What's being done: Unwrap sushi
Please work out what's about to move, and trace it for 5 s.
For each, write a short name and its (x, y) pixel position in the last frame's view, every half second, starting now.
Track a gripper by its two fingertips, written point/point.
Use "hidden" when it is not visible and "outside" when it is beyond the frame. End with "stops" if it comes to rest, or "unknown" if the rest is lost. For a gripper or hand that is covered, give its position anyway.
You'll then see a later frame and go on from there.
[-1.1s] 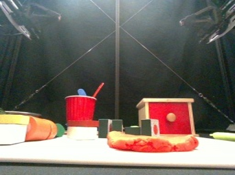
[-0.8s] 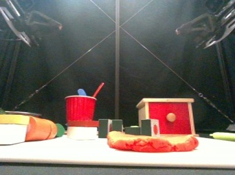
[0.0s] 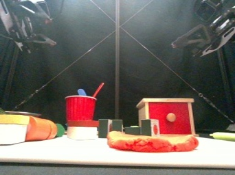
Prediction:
yellow-topped toy sushi: (11, 129) (11, 129) (11, 129) (11, 129) (11, 129) (11, 129) (11, 128) (15, 122) (51, 77) (101, 76) (128, 76)
left gripper: (50, 21)/(55, 43) (48, 4)/(59, 37) (9, 24)/(40, 68) (2, 74)/(20, 99) (0, 109)/(12, 118) (0, 128)/(14, 127) (0, 134)/(17, 130) (2, 128)/(19, 123) (52, 81)/(59, 79) (106, 80)/(103, 76) (133, 79)/(128, 76)
right gripper: (172, 44)/(173, 47) (171, 43)/(173, 46) (171, 45)/(172, 47) (170, 48)/(171, 50) (170, 49)/(171, 52) (170, 51)/(171, 54) (170, 52)/(171, 54) (170, 52)/(171, 54) (166, 55)/(167, 57) (159, 57)/(160, 59) (154, 59)/(155, 66)

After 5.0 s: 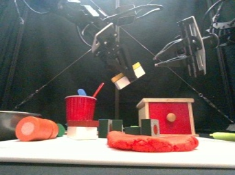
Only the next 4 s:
yellow-topped toy sushi: (128, 76) (136, 73) (138, 74) (138, 74) (139, 75) (142, 72) (146, 68) (149, 59) (152, 60)
left gripper: (133, 79)/(128, 76) (140, 77)/(134, 75) (142, 78)/(136, 75) (143, 78)/(137, 75) (143, 78)/(137, 76) (144, 77)/(137, 75) (142, 80)/(134, 78) (131, 87)/(127, 88) (122, 87)/(118, 87)
right gripper: (154, 59)/(155, 65) (147, 56)/(154, 76) (142, 54)/(151, 74) (143, 58)/(150, 73) (144, 60)/(151, 73) (146, 60)/(154, 71) (150, 56)/(158, 67) (154, 49)/(162, 60) (156, 49)/(164, 60)

